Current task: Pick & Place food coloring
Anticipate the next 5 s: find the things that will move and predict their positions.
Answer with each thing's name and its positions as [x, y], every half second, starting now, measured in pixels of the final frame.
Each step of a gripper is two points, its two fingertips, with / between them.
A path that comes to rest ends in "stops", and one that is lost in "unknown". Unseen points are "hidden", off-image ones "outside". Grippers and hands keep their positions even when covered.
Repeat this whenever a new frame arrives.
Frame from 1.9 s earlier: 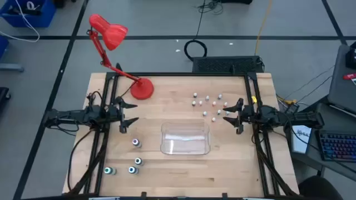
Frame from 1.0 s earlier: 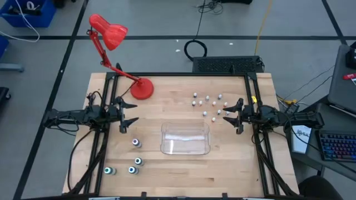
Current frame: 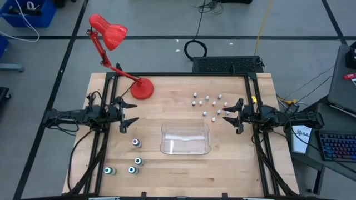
robot's right gripper: [223, 116]/[224, 109] [223, 116]/[224, 109] [223, 116]/[224, 109] [223, 116]/[224, 109] [223, 116]/[224, 109] [224, 115]/[225, 107] [226, 113]/[226, 106] [226, 110]/[227, 103] [233, 107]/[238, 101] [227, 110]/[231, 105] [227, 112]/[232, 107]

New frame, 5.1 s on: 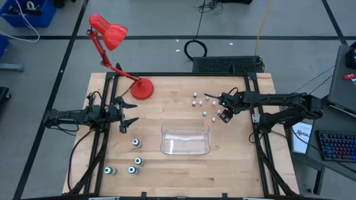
robot's right gripper: [227, 113]/[231, 108] [226, 112]/[231, 108] [225, 113]/[230, 108] [226, 113]/[229, 109] [225, 110]/[226, 109] [224, 109]/[224, 108] [206, 105]/[206, 103] [177, 125]/[177, 123] [171, 138]/[170, 136] [169, 141]/[169, 139] [169, 142]/[169, 140]

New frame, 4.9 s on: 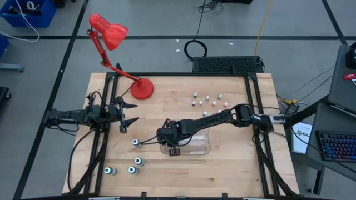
robot's right gripper: [169, 141]/[169, 140] [169, 144]/[168, 136] [192, 122]/[193, 115] [217, 100]/[222, 94] [224, 99]/[229, 95] [223, 103]/[228, 99] [224, 105]/[228, 101] stops

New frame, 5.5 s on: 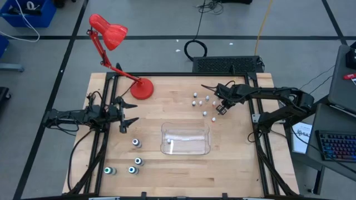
robot's right gripper: [226, 102]/[227, 101] [222, 101]/[223, 100] [196, 114]/[197, 113] [176, 128]/[176, 127] [177, 137]/[177, 136] [176, 140]/[176, 139] [176, 143]/[176, 136] [184, 131]/[185, 123] [211, 112]/[214, 106] [220, 109]/[223, 104] [218, 110]/[222, 105]

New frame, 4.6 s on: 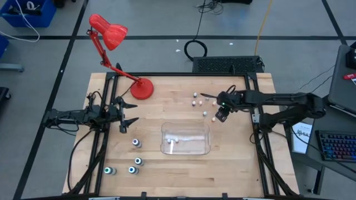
robot's right gripper: [220, 109]/[224, 104] [218, 110]/[222, 105] [217, 112]/[220, 108] [217, 113]/[221, 109] [217, 113]/[220, 108] [218, 111]/[220, 108] [218, 110]/[219, 109] [211, 109]/[211, 108] [192, 126]/[192, 125] [182, 134]/[182, 133] [181, 134]/[181, 133]

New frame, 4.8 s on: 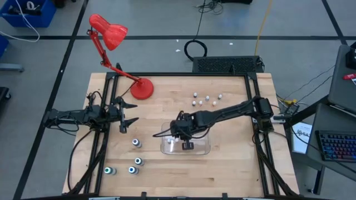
robot's right gripper: [181, 134]/[180, 133] [182, 136]/[182, 134] [184, 137]/[183, 136] [183, 139]/[183, 134] [187, 134]/[187, 127] [210, 116]/[213, 110] [216, 118]/[218, 113] [213, 120]/[216, 116] [211, 121]/[214, 116] stops

